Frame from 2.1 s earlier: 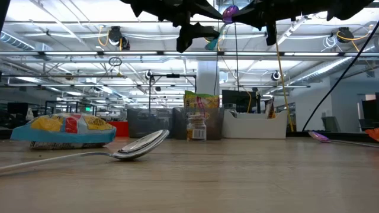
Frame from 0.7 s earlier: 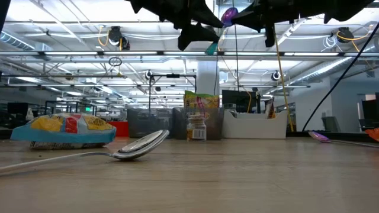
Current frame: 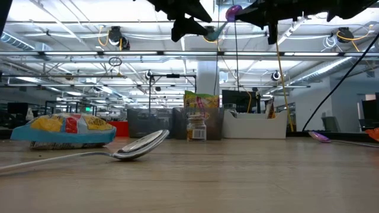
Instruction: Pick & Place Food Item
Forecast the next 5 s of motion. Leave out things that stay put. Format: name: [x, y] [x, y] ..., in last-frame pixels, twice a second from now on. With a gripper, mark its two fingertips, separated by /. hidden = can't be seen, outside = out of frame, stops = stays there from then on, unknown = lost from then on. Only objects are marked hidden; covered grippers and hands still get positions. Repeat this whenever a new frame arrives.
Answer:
iridescent spoon with teal handle: [225, 23] [225, 18] [225, 15] [224, 17] [224, 19] [220, 20] [180, 20] [152, 27] [148, 48] [155, 75] [162, 97]
robot's left gripper: [207, 33]/[209, 20] [214, 36]/[217, 22] [217, 37]/[219, 23] [217, 33]/[217, 32] [216, 34]/[216, 33] [214, 35]/[215, 34] [173, 36]/[173, 35] [147, 32]/[147, 32] [142, 66]/[142, 66] [154, 89]/[154, 88] [147, 104]/[147, 104]
robot's right gripper: [235, 17]/[235, 17] [236, 10]/[236, 10] [236, 10]/[236, 10] [236, 10]/[236, 10] [236, 8]/[236, 11] outside/[243, 12] [244, 4]/[248, 18] [244, 17]/[249, 30] [241, 28]/[246, 40] stops

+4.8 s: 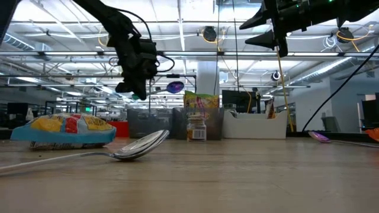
iridescent spoon with teal handle: [159, 91] [159, 102] [157, 105] [156, 113] [154, 118] hidden hidden hidden hidden hidden hidden
robot's left gripper: [144, 99]/[145, 99] [142, 110]/[143, 110] [138, 111]/[139, 111] [138, 121]/[138, 120] [137, 125]/[137, 125] [143, 124]/[147, 122] [144, 118]/[153, 112] [162, 79]/[168, 74] [159, 29]/[163, 21] [134, 18]/[134, 2] [132, 18]/outside
robot's right gripper: [240, 29]/[245, 42] [240, 31]/[245, 43] [240, 31]/[245, 43] [240, 31]/[246, 44] [240, 33]/[246, 45] [240, 33]/[246, 45] [240, 33]/[246, 45] [240, 33]/[246, 45] [241, 38]/[247, 50] [245, 56]/[249, 70] [246, 42]/[247, 59]

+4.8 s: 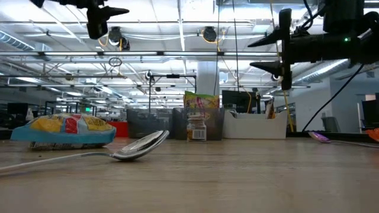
robot's left gripper: [129, 11]/outside [145, 42]/[145, 24] [172, 24]/[169, 3] [163, 30]/[167, 7] [126, 9]/outside [95, 25]/outside [98, 46]/[107, 26] [139, 40]/[146, 20] stops
robot's right gripper: [247, 48]/[249, 64] [247, 34]/[246, 53] [251, 14]/[249, 34] outside outside outside/[268, 17] [290, 14]/[275, 41] [328, 65]/[307, 82] [376, 109]/[348, 123] outside/[374, 137] outside

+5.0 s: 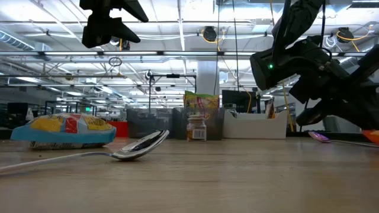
orange Maruchan ramen packet: [374, 135] [325, 118] [276, 101] [252, 76] [232, 55] [215, 37] [215, 9] [212, 5] [208, 1] stops
robot's left gripper: [139, 41]/[146, 21] [139, 41]/[146, 21] [128, 37]/[134, 15] [130, 42]/[136, 22] [165, 9]/outside [192, 6]/outside outside outside outside outside outside
robot's right gripper: outside [341, 109]/[341, 109] [282, 68]/[282, 68] [260, 47]/[260, 47] [231, 18]/[231, 18] [225, 10]/[225, 10] outside outside outside outside outside

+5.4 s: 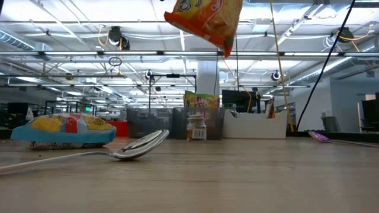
orange Maruchan ramen packet: [207, 4] [210, 18] [215, 13] [212, 17] [209, 21] [208, 24] [210, 33] [217, 51] [218, 65] [204, 68] [196, 79]
robot's left gripper: outside outside outside outside outside outside [201, 4]/outside outside outside [141, 3]/outside [140, 6]/outside
robot's right gripper: outside outside outside/[205, 14] outside/[210, 13] [215, 1]/[212, 10] [213, 6]/[213, 6] [212, 9]/[212, 9] [219, 31]/[219, 31] [217, 45]/[217, 45] [202, 50]/[202, 50] [198, 65]/[198, 65]

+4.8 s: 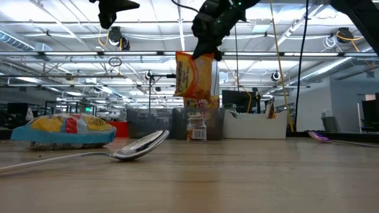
orange Maruchan ramen packet: [194, 76] [200, 83] [200, 91] [200, 98] [198, 104] [199, 108] [199, 108] [199, 108] [199, 111] [199, 115] [199, 117]
robot's right gripper: [194, 59]/[194, 59] [198, 67]/[198, 67] [199, 75]/[199, 75] [198, 82]/[198, 82] [196, 88]/[196, 88] [197, 92]/[197, 92] [197, 92]/[197, 92] [197, 92]/[197, 92] [197, 92]/[197, 92] [196, 92]/[197, 92] [197, 79]/[198, 80]

